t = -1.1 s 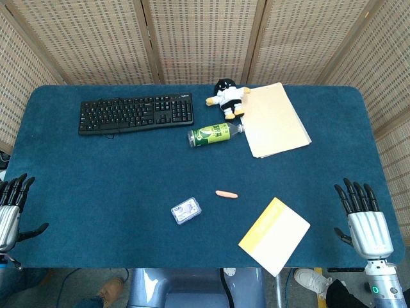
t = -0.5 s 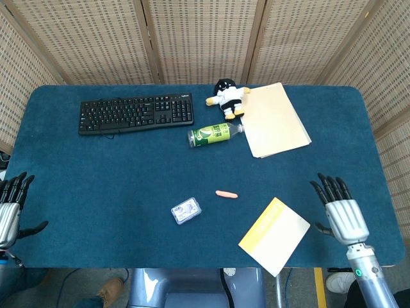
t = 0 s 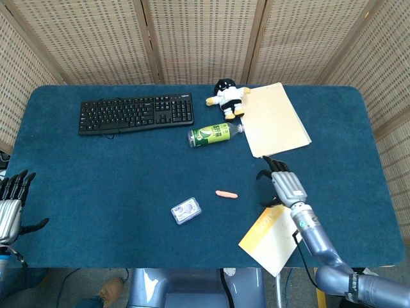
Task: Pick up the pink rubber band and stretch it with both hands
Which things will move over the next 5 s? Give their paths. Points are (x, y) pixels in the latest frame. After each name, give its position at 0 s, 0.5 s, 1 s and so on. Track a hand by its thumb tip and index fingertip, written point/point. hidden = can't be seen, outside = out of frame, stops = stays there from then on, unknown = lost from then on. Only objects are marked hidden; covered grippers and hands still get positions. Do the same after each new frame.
pink rubber band: (226, 194) (226, 194) (226, 194) (226, 194) (224, 192) (205, 183) (178, 172) (178, 173) (181, 171) stops
left robot hand: (48, 219)/(35, 174) (47, 219)/(33, 173) (46, 218)/(32, 173) (46, 218)/(32, 173) (47, 218)/(33, 173) (61, 202)/(57, 159) (85, 176)/(94, 137) (129, 176)/(138, 155) (160, 176)/(167, 162) (168, 177)/(175, 165) (174, 179)/(180, 168)
right robot hand: (262, 204)/(258, 178) (233, 205)/(229, 187) (227, 201)/(224, 189) (226, 199)/(225, 190) (224, 196)/(222, 189) (206, 187)/(203, 180) (180, 176)/(177, 168) (179, 176)/(177, 169) (183, 175)/(181, 167) stops

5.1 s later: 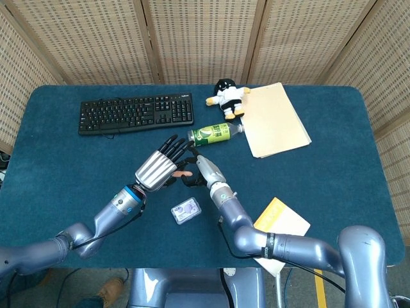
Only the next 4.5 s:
pink rubber band: (182, 174) (184, 173) (186, 173) (187, 173) (188, 173) (190, 171) (192, 168) (187, 157) (211, 154) (255, 163)
left robot hand: (175, 179)/(181, 168) (177, 178)/(183, 169) (180, 177)/(183, 170) (181, 176)/(184, 170) (182, 176)/(184, 170) (182, 174)/(184, 168) (175, 168)/(178, 162) (151, 150)/(153, 143) (109, 130)/(111, 122) (80, 123)/(81, 114)
right robot hand: (183, 177)/(183, 170) (186, 177)/(185, 169) (187, 176)/(187, 169) (188, 176)/(187, 169) (190, 176)/(188, 168) (194, 174)/(193, 167) (204, 173)/(202, 167) (219, 170)/(217, 164) (242, 164)/(240, 157) (258, 158)/(257, 152)

